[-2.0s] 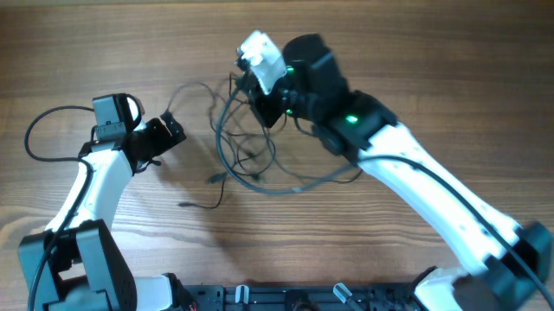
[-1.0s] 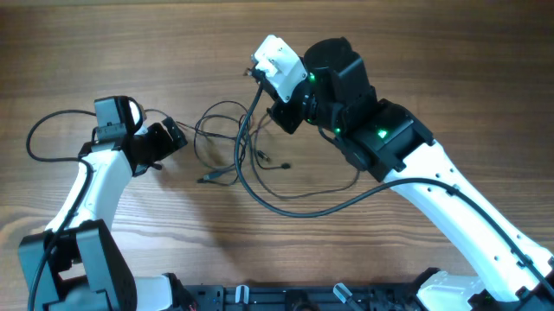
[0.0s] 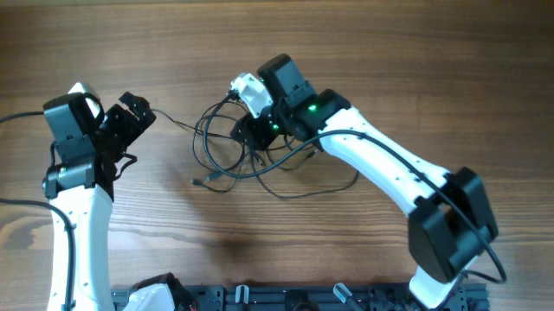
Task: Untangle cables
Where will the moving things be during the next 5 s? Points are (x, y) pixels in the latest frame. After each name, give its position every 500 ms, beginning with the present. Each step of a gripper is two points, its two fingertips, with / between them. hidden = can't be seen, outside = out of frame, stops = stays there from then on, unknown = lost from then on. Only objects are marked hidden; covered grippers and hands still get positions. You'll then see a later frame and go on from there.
thick black cable: (286, 164) (286, 164) (286, 164) (286, 164) (286, 162) (275, 154) (251, 123) (256, 114) (262, 122) (267, 130) (273, 138)
black USB cable: (215, 141) (215, 143) (215, 142) (216, 140) (216, 138) (221, 147) (229, 160) (232, 162) (232, 165) (232, 168) (232, 171)
thin black cable: (253, 152) (253, 152) (253, 152) (253, 152) (253, 152) (260, 154) (267, 143) (277, 145) (278, 148) (280, 150) (281, 153)
robot's left gripper: (115, 130)/(145, 102) (112, 132)/(142, 103) (112, 132)/(142, 103) (112, 132)/(142, 103) (112, 132)/(142, 103) (112, 132)/(142, 103) (112, 132)/(142, 103) (112, 132)/(141, 103) (159, 121)/(187, 104) (200, 103)/(214, 88) (234, 110)/(234, 109)
robot's right gripper: (232, 135)/(243, 124) (213, 152)/(222, 139) (211, 148)/(225, 124) (210, 139)/(226, 109) (238, 148)/(238, 148) (214, 109)/(214, 108) (198, 44)/(198, 43) (215, 21)/(215, 21) (225, 20)/(225, 20) (224, 49)/(224, 48) (221, 56)/(221, 56)

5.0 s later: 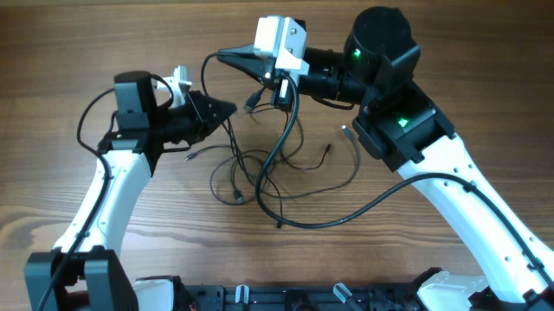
thick black cable: (273, 138) (273, 137) (273, 135) (274, 134) (274, 134) (274, 134) (274, 134) (274, 134) (274, 134) (274, 134) (284, 91)
thin black cable: (281, 153) (281, 153) (281, 153) (281, 153) (281, 153) (281, 153) (281, 153) (281, 153) (281, 153) (281, 153) (279, 130)
robot's left gripper: (234, 110)/(234, 109) (221, 156)/(230, 147) (212, 160)/(218, 132) (239, 142)/(240, 133) (248, 151)/(251, 135) (248, 157)/(252, 128) (225, 146)/(236, 129) (213, 148)/(237, 151) (235, 136)/(246, 150) (246, 144)/(246, 144) (218, 156)/(218, 156)
robot's right gripper: (221, 56)/(221, 56) (222, 52)/(222, 51) (229, 46)/(229, 46) (228, 48)/(228, 48) (228, 49)/(228, 48) (228, 49)/(228, 48) (228, 51)/(228, 50) (229, 52)/(229, 52) (229, 52)/(229, 52) (228, 49)/(228, 49) outside

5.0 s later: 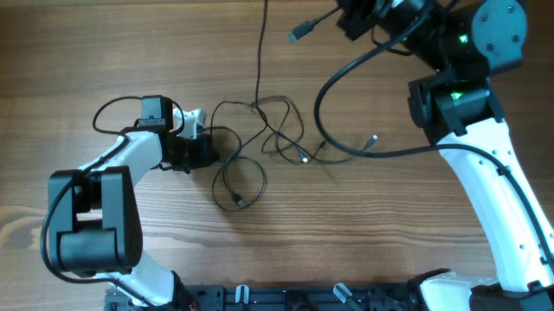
thick black cable: (284, 91) (299, 95) (327, 138) (332, 154) (333, 161) (332, 162) (332, 162) (303, 149) (266, 134) (240, 94) (278, 67)
black USB cable: (234, 166) (230, 164) (228, 167) (228, 167) (228, 168) (226, 168) (226, 168) (224, 164) (223, 159) stops
thin black cable: (279, 130) (279, 113) (282, 124) (282, 124) (282, 124) (282, 124) (282, 124) (279, 125) (275, 125) stops
robot's left gripper: (218, 156)/(218, 156) (201, 155)/(201, 155) (198, 153)/(198, 153) (196, 153)/(199, 151) stops
robot's right gripper: outside outside (391, 83)/(391, 83) (374, 108)/(400, 106) (318, 103)/(336, 98) (265, 166)/(273, 154) (255, 191)/(266, 174) (270, 181)/(271, 180) (233, 130)/(233, 130) (249, 48)/(249, 47) outside

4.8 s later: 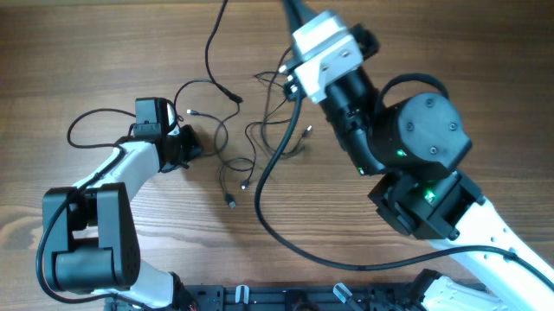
thick black cable: (249, 60) (322, 78) (377, 95) (379, 91) (378, 113) (376, 135) (375, 148) (374, 146) (373, 145) (374, 143) (378, 140)
black USB cable: (224, 154) (223, 166) stops
robot's left gripper: (194, 150)/(197, 149) (191, 150)/(206, 140) (162, 178)/(194, 165) (138, 140)/(179, 156) (159, 95)/(204, 101) (163, 92)/(207, 96) stops
robot's right gripper: outside outside outside (424, 16)/(425, 16) (395, 78)/(396, 78) (349, 130)/(357, 131) (318, 154)/(357, 149) (343, 108)/(344, 108) (364, 90)/(366, 90) (368, 101)/(369, 101) (422, 109)/(424, 110)

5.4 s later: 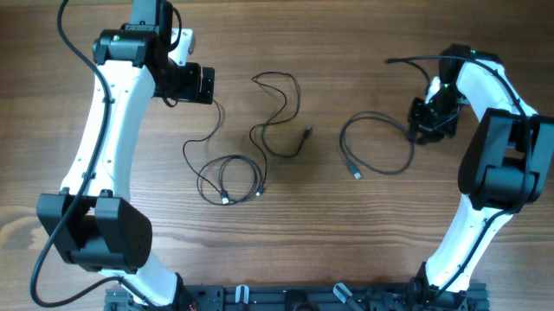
thick black cable: (377, 143) (382, 143) (382, 143) (382, 143) (382, 143) (382, 143) (384, 151) (448, 126) (519, 98) (492, 118) (492, 117)
robot's right gripper: (409, 137)/(419, 141) (404, 75)/(425, 84) (324, 127)/(341, 126) (328, 137)/(340, 135) (338, 154)/(352, 152) (335, 160)/(354, 151) (342, 157)/(342, 157) (395, 40)/(396, 40) (507, 79)/(507, 79) (465, 99)/(482, 106) (408, 93)/(410, 94)

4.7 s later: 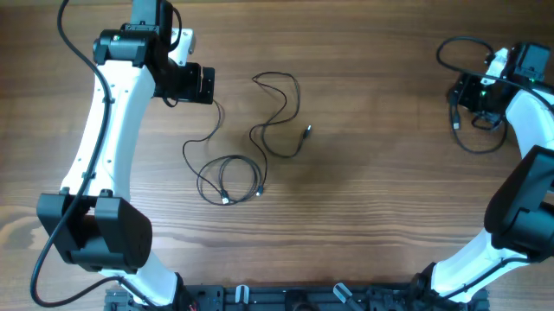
black USB cable: (222, 164) (222, 164) (222, 164) (222, 164) (222, 164) (222, 164) (222, 164) (221, 164) (222, 162) (226, 148) (232, 130)
thin black cable: (277, 124) (277, 124) (277, 124) (277, 124) (277, 124) (273, 129) (267, 138) (263, 141) (260, 141) (255, 130) (252, 124)
robot's left gripper: (167, 90)/(211, 94) (167, 90)/(211, 94) (167, 90)/(211, 93) (132, 89)/(174, 75) (109, 99)/(148, 78) stops
robot's right gripper: (445, 91)/(470, 104) (367, 97)/(367, 97) (277, 132)/(290, 132) (221, 148)/(240, 141) (220, 144)/(236, 134) (267, 147)/(284, 147) (239, 177)/(252, 171) (252, 168)/(261, 159) (256, 162)/(257, 160) (260, 111)/(260, 111) (246, 36)/(246, 35)

